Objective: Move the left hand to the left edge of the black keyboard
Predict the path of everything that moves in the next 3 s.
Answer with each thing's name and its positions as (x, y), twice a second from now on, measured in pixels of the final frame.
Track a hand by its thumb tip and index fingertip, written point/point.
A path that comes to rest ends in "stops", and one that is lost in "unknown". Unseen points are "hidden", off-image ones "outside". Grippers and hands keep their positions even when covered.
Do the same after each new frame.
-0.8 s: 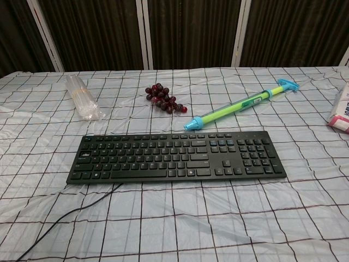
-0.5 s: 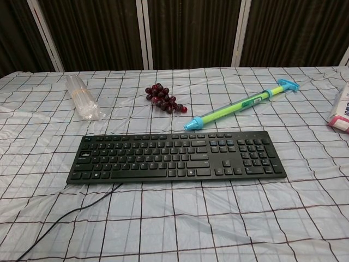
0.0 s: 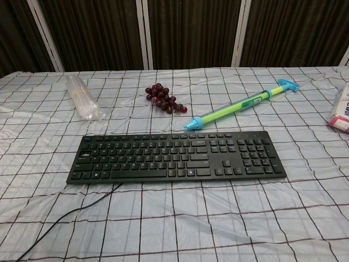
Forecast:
left robot hand: outside (0, 147)/(37, 125) (18, 175)/(60, 157) (27, 189)/(72, 174) (29, 185)/(69, 172) (38, 185)/(78, 176) (37, 192)/(78, 179)

